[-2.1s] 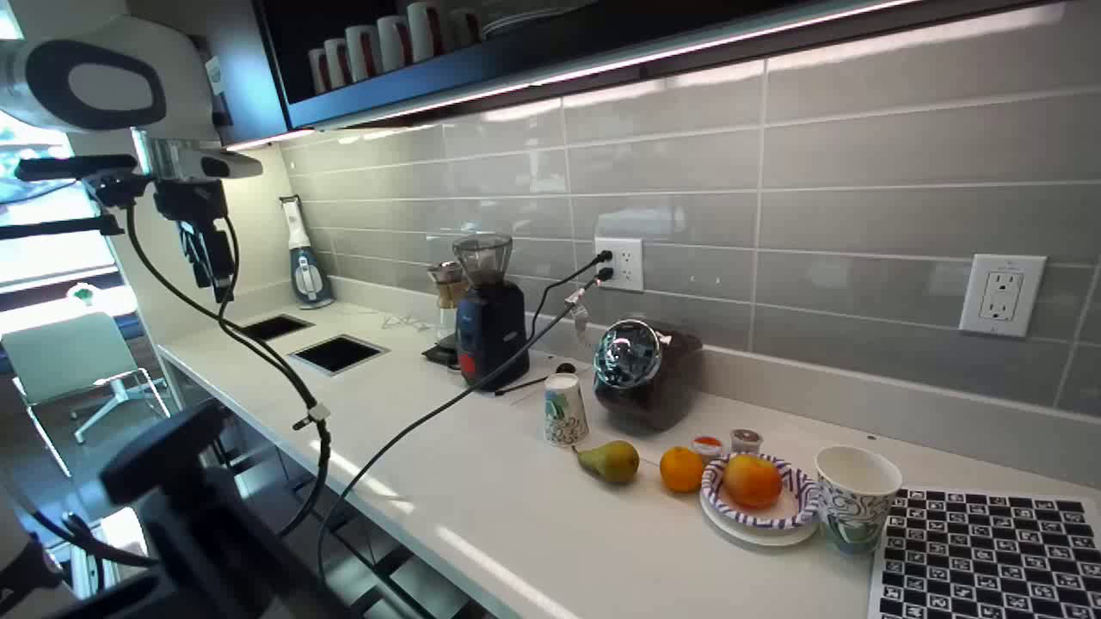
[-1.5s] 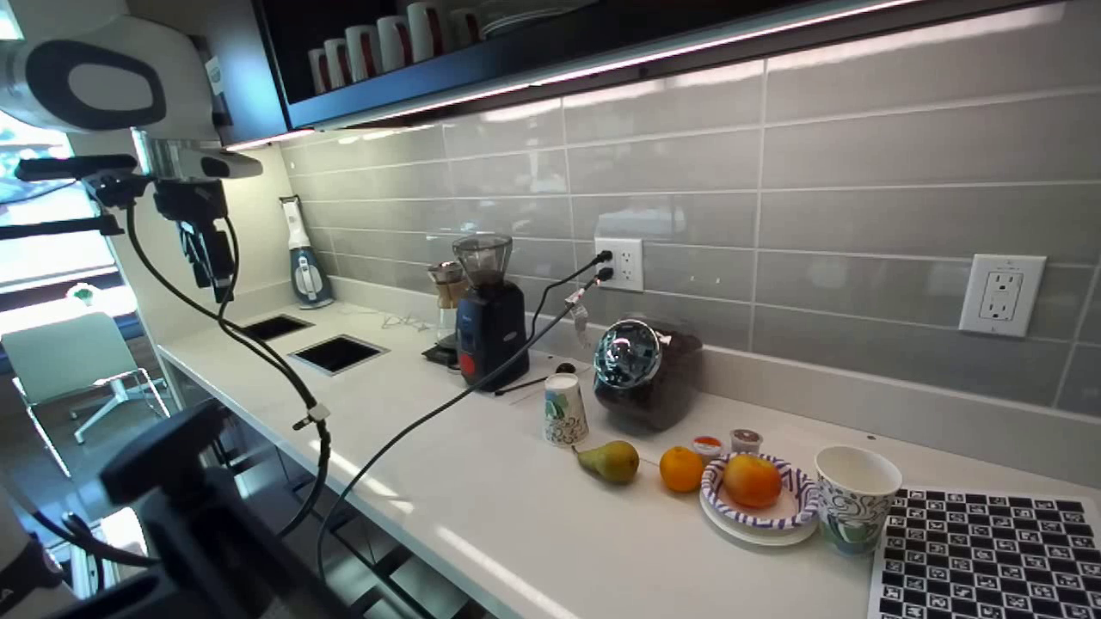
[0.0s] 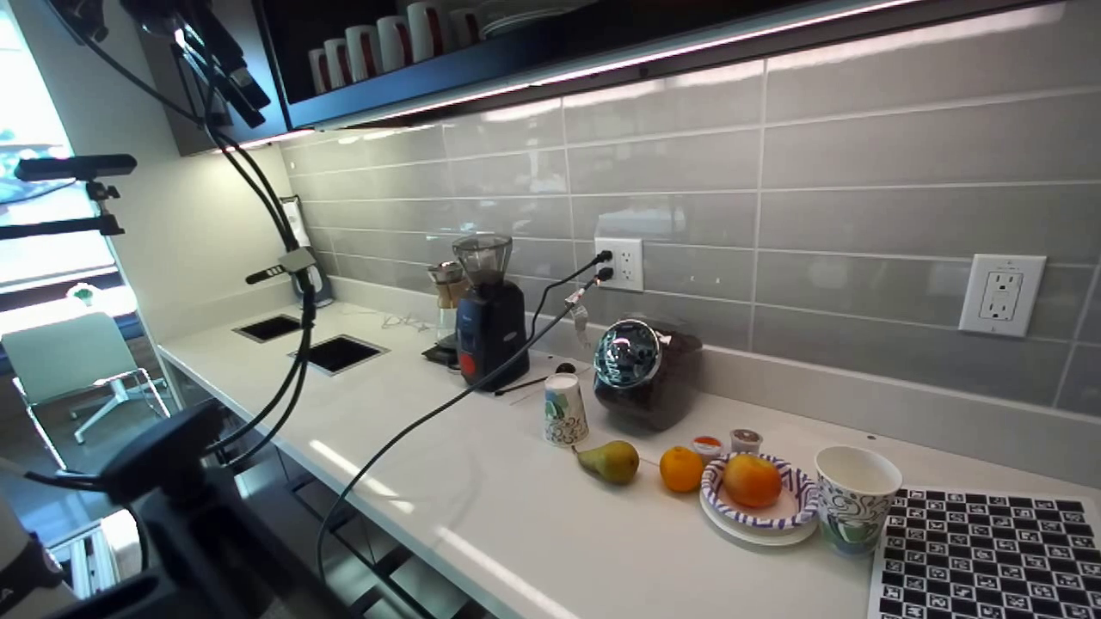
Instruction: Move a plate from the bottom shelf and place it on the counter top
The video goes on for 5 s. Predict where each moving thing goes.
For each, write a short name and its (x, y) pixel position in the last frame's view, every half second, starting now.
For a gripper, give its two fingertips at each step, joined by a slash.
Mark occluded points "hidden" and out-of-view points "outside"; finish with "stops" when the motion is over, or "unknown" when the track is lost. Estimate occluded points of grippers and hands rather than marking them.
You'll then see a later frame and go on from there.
gripper: (265, 104)/(262, 122) (266, 101)/(264, 120) (289, 25)/(289, 62) outside/(326, 4) outside outside outside outside/(404, 8) outside/(433, 27) outside/(456, 38) outside/(464, 30)

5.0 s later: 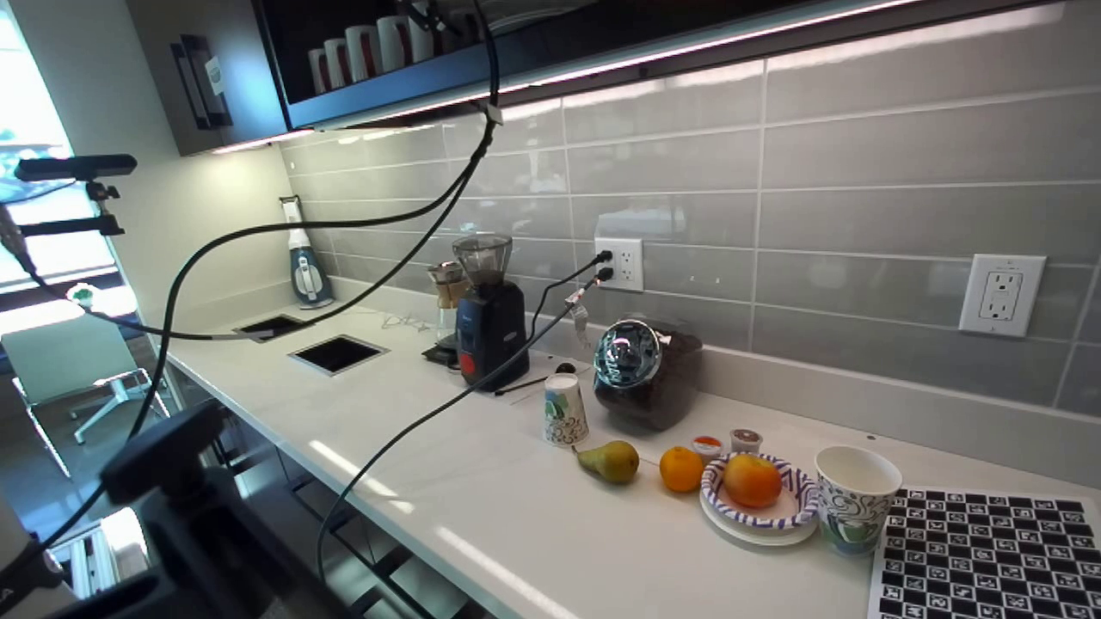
gripper: outside/(464, 30) outside/(469, 35) outside/(477, 36) (502, 4)/(484, 32) (503, 5)/(483, 35) (502, 9)/(483, 38) (501, 8)/(482, 36) (500, 8)/(480, 38) (500, 11)/(481, 40) (501, 12)/(483, 39) (500, 18)/(488, 35)

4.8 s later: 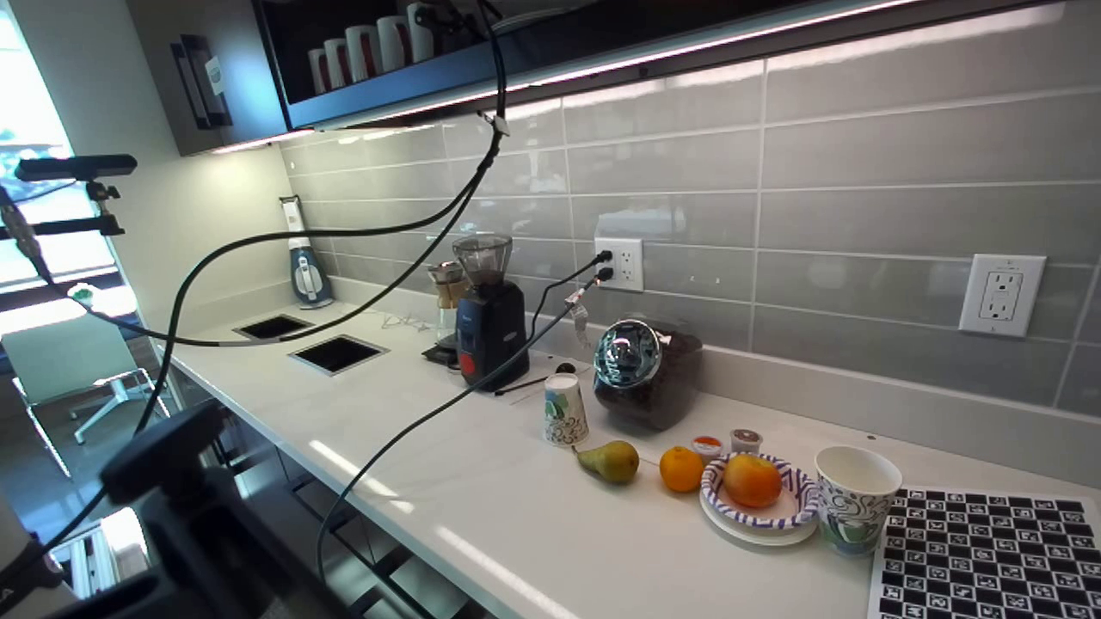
gripper: (501, 15)/(486, 37) (500, 18)/(490, 33) (498, 21)/(497, 23) (501, 14)/(500, 17) (505, 0)/(485, 30) outside/(476, 38) outside/(483, 40) outside/(489, 37) outside/(496, 35) outside/(499, 30) outside/(504, 9)

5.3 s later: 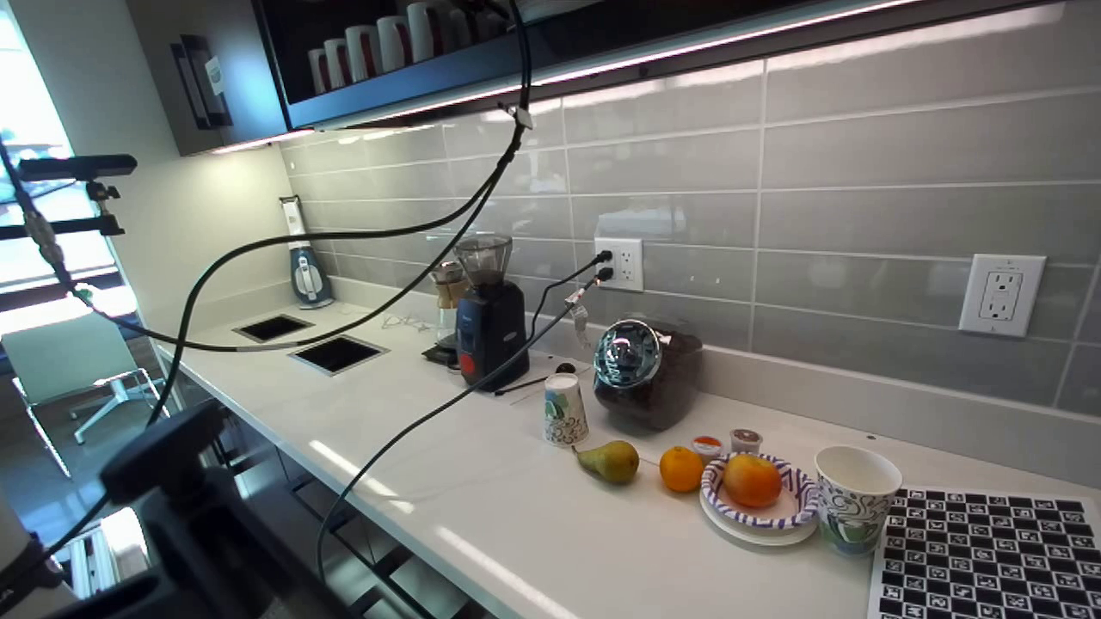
gripper: outside/(510, 12) outside/(529, 8) outside outside outside outside outside outside outside outside outside

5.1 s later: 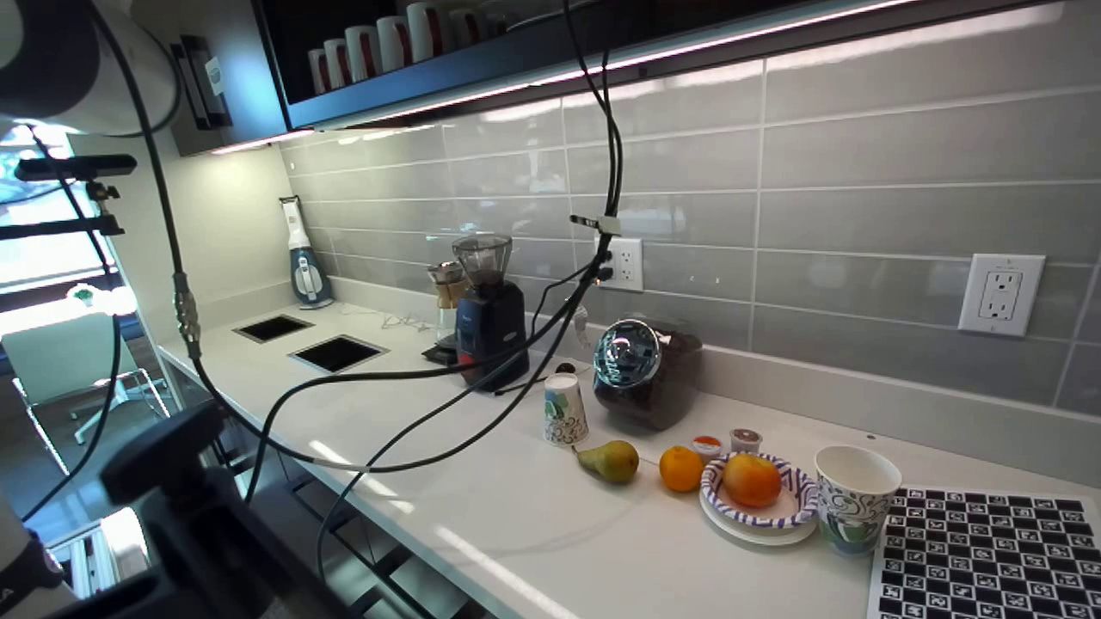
white plate: (550, 12) (549, 11) (541, 6) (521, 1) (496, 0) (473, 0) (451, 0) (438, 0) (422, 1) (409, 33) (413, 100)
gripper: outside outside outside outside outside outside outside outside outside outside (454, 77)/(453, 76)

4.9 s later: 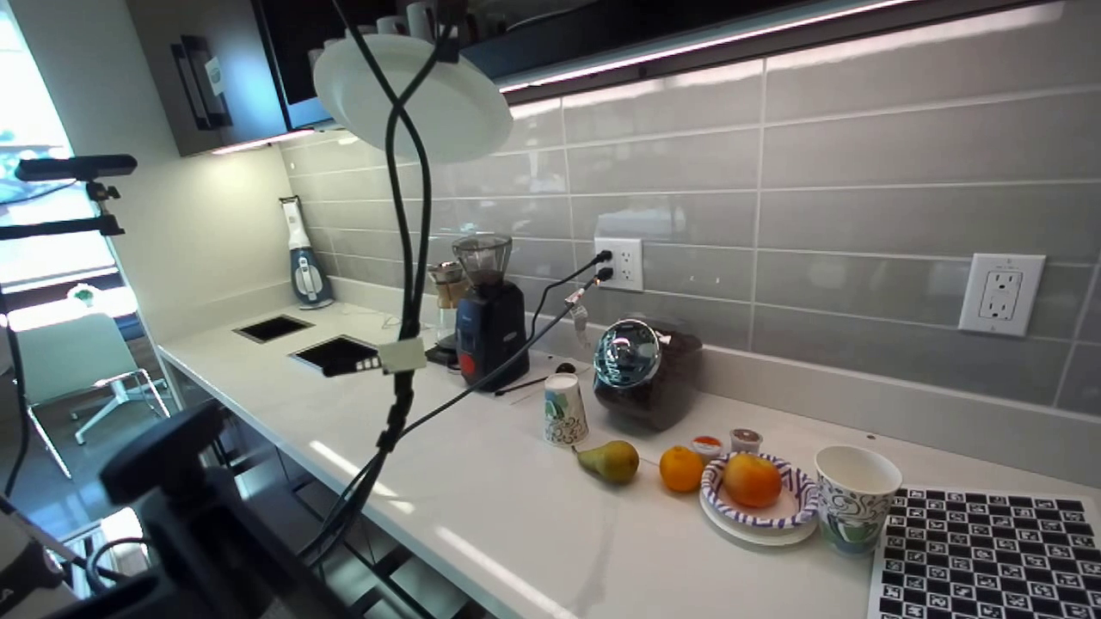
white plate: (413, 98) (414, 107) (419, 178) (434, 257) (489, 302) (543, 348) (589, 395) (621, 446) (642, 500) (629, 536) (619, 554)
gripper: (448, 63)/(448, 62) (448, 73)/(448, 72) (455, 153)/(455, 152) (474, 250)/(474, 249) (551, 320)/(552, 319) (571, 360)/(572, 358) (564, 360)/(566, 359) (585, 417)/(587, 416) (605, 476)/(607, 475) (578, 494)/(594, 489) (544, 499)/(605, 482)

